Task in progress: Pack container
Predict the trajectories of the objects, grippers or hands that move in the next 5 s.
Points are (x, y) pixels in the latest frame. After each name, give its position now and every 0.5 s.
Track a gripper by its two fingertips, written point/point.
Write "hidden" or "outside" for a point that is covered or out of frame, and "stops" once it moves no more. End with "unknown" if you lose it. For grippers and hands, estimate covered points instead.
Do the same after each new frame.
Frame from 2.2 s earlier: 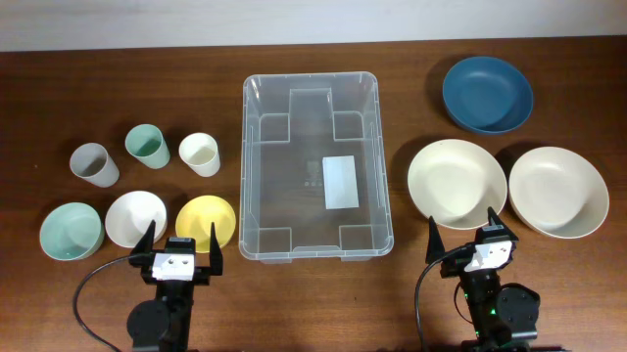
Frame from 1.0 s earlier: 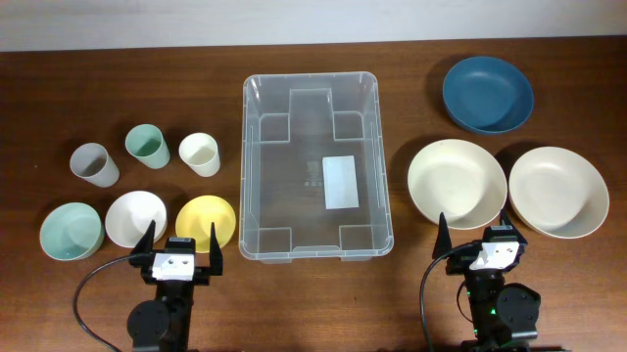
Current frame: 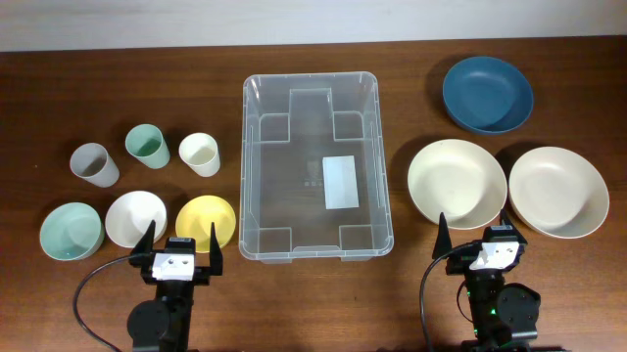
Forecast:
robot's left gripper: (156, 221)/(211, 224) (156, 221)/(211, 224) (150, 221)/(206, 222) (138, 220)/(196, 217) (135, 199)/(195, 198) (147, 182)/(205, 185) (151, 182)/(207, 184) (153, 176)/(208, 178) stops
robot's right gripper: (443, 214)/(496, 212) (443, 214)/(496, 212) (441, 215)/(492, 213) (442, 216)/(492, 216) (449, 191)/(504, 194) (463, 161)/(516, 177) (607, 182)/outside (588, 198)/(607, 242) (584, 201)/(603, 242) (565, 199)/(584, 234) (562, 203)/(580, 235)

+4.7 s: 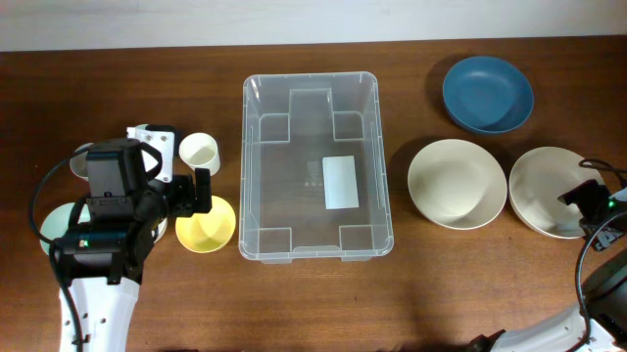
large beige bowl: (558, 192) (558, 192) (556, 190) (553, 185) (533, 151) (508, 109) (412, 90) (321, 99) (312, 133) (312, 158) (312, 155)
robot's right gripper: (561, 199)/(580, 230) (564, 209)/(578, 233) (567, 217)/(574, 229) (570, 223)/(570, 223) (577, 223)/(578, 223) (593, 168)/(593, 168) (440, 73)/(440, 73) (356, 92)/(356, 92) (348, 104)/(355, 104) (349, 104)/(361, 102) (522, 35)/(562, 59)

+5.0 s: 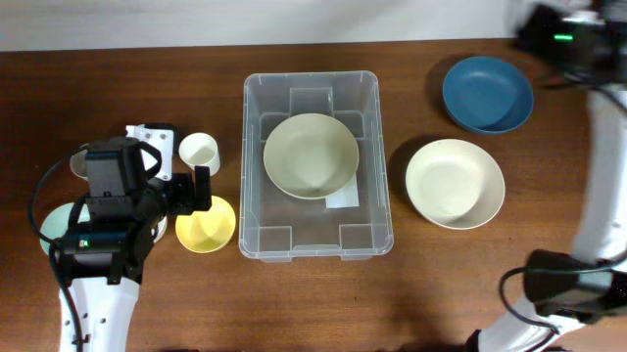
large blue bowl: (488, 95) (488, 95) (488, 95) (478, 98) (468, 102) (466, 104) (466, 94) (461, 37) (369, 98) (313, 139) (313, 150)
robot's right gripper: (522, 35)/(562, 59) (525, 111)/(553, 139) (491, 116)/(514, 138) (496, 127)/(497, 128) (496, 128)/(496, 128) (495, 128)/(495, 128) (493, 122)/(493, 122) (498, 51)/(498, 51) (375, 105)/(375, 105) (349, 118)/(362, 116) (519, 93)/(534, 102)

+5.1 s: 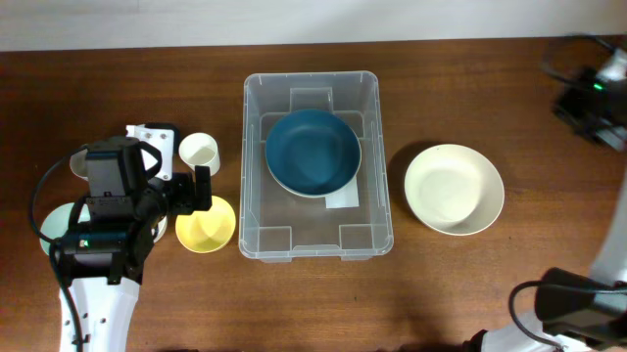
large cream bowl: (454, 190) (454, 190) (454, 190) (449, 188) (446, 175) (468, 135) (363, 97) (312, 128) (312, 146) (312, 153) (312, 153)
robot's right gripper: (557, 116)/(572, 128) (543, 182)/(557, 198) (482, 198)/(504, 222) (462, 200)/(477, 215) (469, 208)/(469, 208) (500, 165)/(500, 165) (411, 107)/(411, 107) (357, 127)/(358, 127) (380, 120)/(405, 120) (518, 143)/(559, 167) (516, 198)/(561, 225)

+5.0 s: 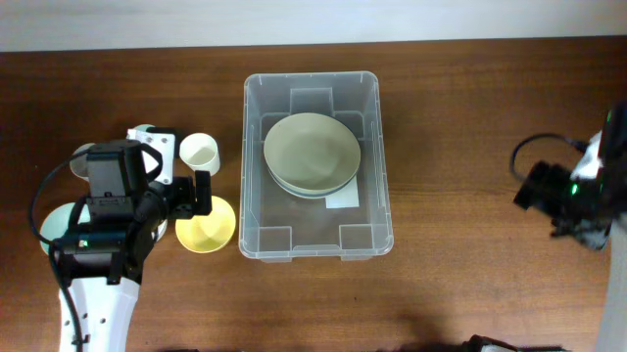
gray cup: (94, 165) (94, 165) (94, 165) (94, 165) (97, 166) (84, 148) (62, 115) (247, 154) (351, 212) (351, 228) (355, 231)
robot's left gripper: (152, 176)/(208, 178) (154, 163)/(208, 162) (19, 155)/(73, 131) (49, 194)/(91, 167) (78, 183)/(99, 168) (97, 173)/(97, 173) (53, 123)/(54, 122) (250, 137)/(250, 137) (343, 213)/(344, 213) (338, 225)/(341, 227) (330, 221)/(345, 231)
robot's right gripper: (516, 198)/(561, 225) (478, 227)/(519, 254) (477, 224)/(518, 249) (476, 226)/(517, 251) (476, 227)/(517, 252) (476, 227)/(517, 252) (476, 227)/(517, 252) (477, 222)/(518, 247) stops

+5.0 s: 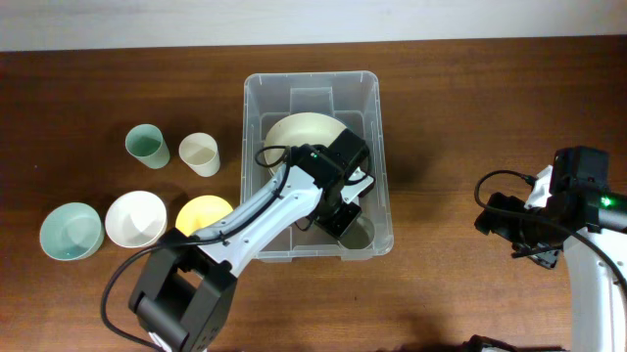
green cup: (147, 146) (147, 146) (147, 146) (147, 146) (149, 147) (158, 138) (212, 131) (343, 188) (361, 225) (357, 229) (357, 229)
robot's left gripper: (330, 221)/(345, 231) (272, 131)/(301, 145) (83, 126)/(118, 114) (117, 152)/(146, 141) (139, 155)/(142, 154) (141, 162)/(142, 161) (202, 131)/(202, 131) (338, 184)/(338, 185) (347, 212)/(348, 213) (337, 204)/(354, 219) (185, 168)/(215, 171)

